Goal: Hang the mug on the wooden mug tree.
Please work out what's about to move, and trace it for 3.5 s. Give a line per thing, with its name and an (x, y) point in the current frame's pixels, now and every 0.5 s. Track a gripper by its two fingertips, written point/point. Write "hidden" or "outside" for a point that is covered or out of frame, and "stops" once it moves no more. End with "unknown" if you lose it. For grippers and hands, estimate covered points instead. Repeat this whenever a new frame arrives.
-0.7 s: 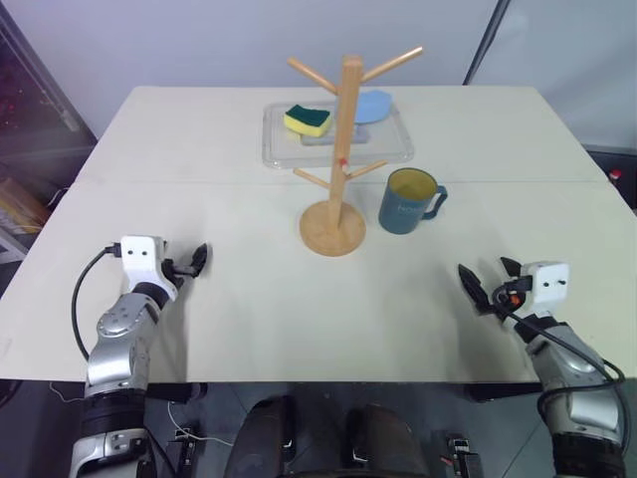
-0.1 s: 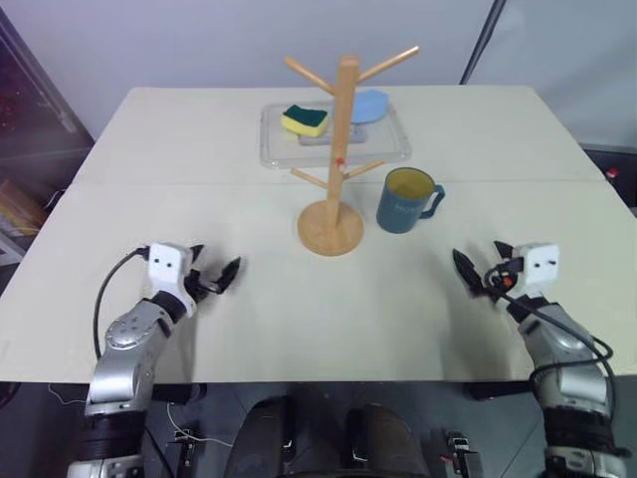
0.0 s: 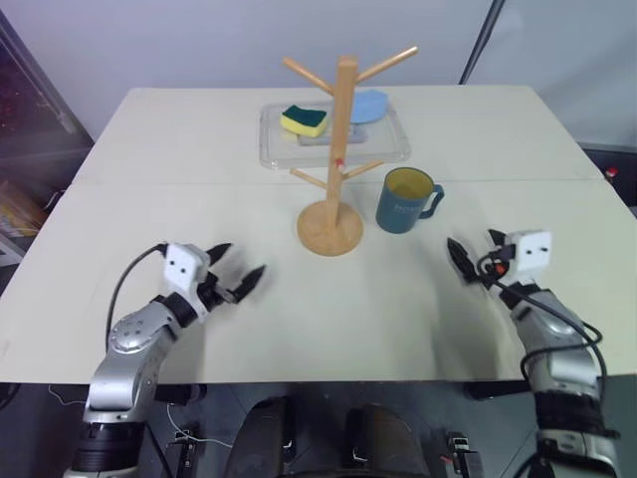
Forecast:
teal mug with yellow interior: (408, 200) (408, 200) (408, 200) (405, 202) (378, 206) (318, 209) (312, 201) (310, 198)
left gripper: (233, 243)/(266, 265) (263, 253)/(293, 282) (281, 256)/(309, 290) (281, 252)/(309, 286) (268, 247)/(298, 280) (243, 236)/(273, 265) (248, 225)/(277, 260) (247, 208)/(277, 247)
right gripper: (447, 237)/(488, 229) (431, 221)/(472, 213) (424, 210)/(450, 204) (425, 207)/(429, 204) (402, 199)/(405, 195) (353, 177)/(355, 173) (345, 171)/(348, 167) (341, 168)/(343, 164)

